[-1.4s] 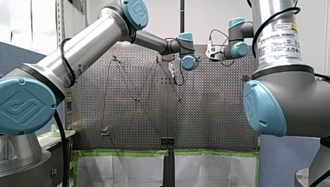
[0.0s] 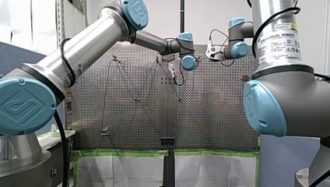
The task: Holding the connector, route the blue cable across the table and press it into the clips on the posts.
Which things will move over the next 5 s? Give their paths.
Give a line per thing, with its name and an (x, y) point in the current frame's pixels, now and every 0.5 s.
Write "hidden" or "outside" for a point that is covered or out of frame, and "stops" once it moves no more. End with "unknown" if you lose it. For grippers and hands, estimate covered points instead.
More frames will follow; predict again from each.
robot's left gripper: (190, 62) (190, 62) (190, 62) (190, 62) (193, 71) (192, 84) (187, 80) (195, 77) (192, 70) (200, 62) (195, 51)

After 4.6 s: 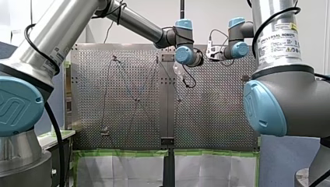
robot's left gripper: (200, 60) (193, 50) (180, 41) (172, 44) (169, 52) (166, 60) (161, 70) (160, 73) stops

